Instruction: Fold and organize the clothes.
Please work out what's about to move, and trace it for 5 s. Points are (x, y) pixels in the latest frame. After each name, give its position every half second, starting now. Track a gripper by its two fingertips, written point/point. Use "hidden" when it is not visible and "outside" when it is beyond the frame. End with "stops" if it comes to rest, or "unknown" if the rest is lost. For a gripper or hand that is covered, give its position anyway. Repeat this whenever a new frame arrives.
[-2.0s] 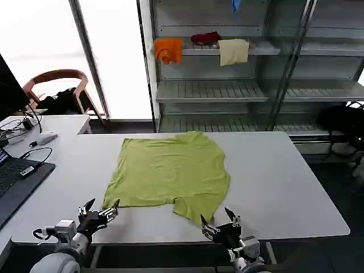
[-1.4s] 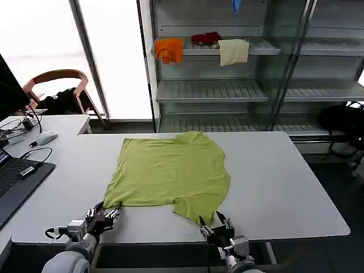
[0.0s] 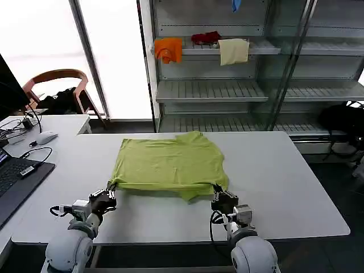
green T-shirt: (170, 165) (169, 162) (169, 160) (169, 160) (169, 160) (169, 160) (169, 160) (169, 160) (168, 161) (167, 169) (168, 183)
robot's left gripper: (116, 179)/(117, 180) (118, 171)/(118, 171) (110, 165)/(129, 168) (105, 157)/(125, 160) (101, 161)/(121, 164) (103, 165)/(123, 168) (101, 170)/(120, 173) (113, 176)/(114, 176) (116, 178)/(116, 178) (112, 185)/(112, 185) (111, 206)/(111, 206)
robot's right gripper: (210, 172)/(210, 172) (206, 159)/(206, 159) (197, 153)/(215, 149) (204, 149)/(222, 145) (216, 143)/(234, 142) (215, 154)/(234, 152) (214, 170)/(232, 168) (218, 174)/(218, 174) (220, 175)/(220, 175) (224, 181)/(224, 181) (226, 205)/(226, 205)

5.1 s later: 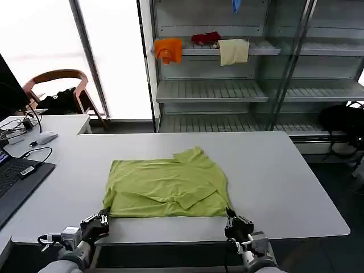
green T-shirt: (168, 187) (168, 190) (167, 193) (167, 197) stops
robot's left gripper: (109, 207)/(109, 207) (108, 212)/(108, 212) (92, 214)/(115, 215) (88, 193)/(111, 193) (102, 167)/(121, 168) (102, 163)/(119, 164) (102, 164)/(119, 165) (114, 168)/(117, 168) (118, 169)/(118, 169) (115, 164)/(115, 164) (114, 167)/(114, 167)
robot's right gripper: (227, 208)/(227, 208) (232, 216)/(232, 216) (223, 215)/(245, 209) (213, 187)/(234, 182) (197, 161)/(215, 157) (194, 156)/(210, 153) (194, 156)/(210, 153) (199, 158)/(199, 158) (197, 159)/(197, 159) (197, 154)/(197, 154) (199, 158)/(199, 158)

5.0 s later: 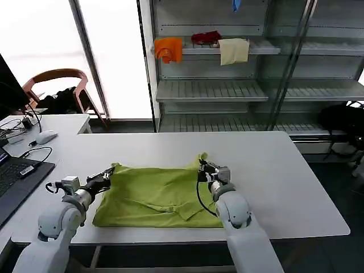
green T-shirt: (166, 197) (166, 204) (166, 207) (166, 207) (166, 207) (166, 207) (167, 207) (148, 203) (112, 194) (122, 197) (130, 199)
robot's left gripper: (114, 167)/(114, 167) (109, 182)/(109, 182) (101, 189)/(120, 190) (101, 190)/(120, 191) (98, 191)/(117, 191) (110, 196)/(112, 195) (114, 196)/(114, 196) (98, 185)/(98, 185) (55, 159)/(55, 159) (105, 164)/(105, 164) (144, 177)/(144, 177)
robot's right gripper: (199, 158)/(199, 158) (204, 177)/(204, 177) (197, 191)/(215, 185) (207, 193)/(226, 186) (211, 174)/(232, 170) (217, 154)/(238, 153) (220, 150)/(241, 149) (225, 149)/(246, 148) (226, 152)/(246, 151) (225, 157)/(246, 156) (222, 159)/(242, 157)

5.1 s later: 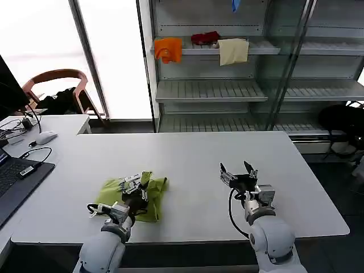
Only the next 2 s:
robot's left gripper: (148, 180)/(148, 180) (150, 183)/(169, 190) (135, 170)/(156, 175) (110, 169)/(131, 170) (104, 175)/(124, 175)
robot's right gripper: (221, 159)/(242, 157) (217, 163)/(238, 160) (217, 167)/(238, 162) stops

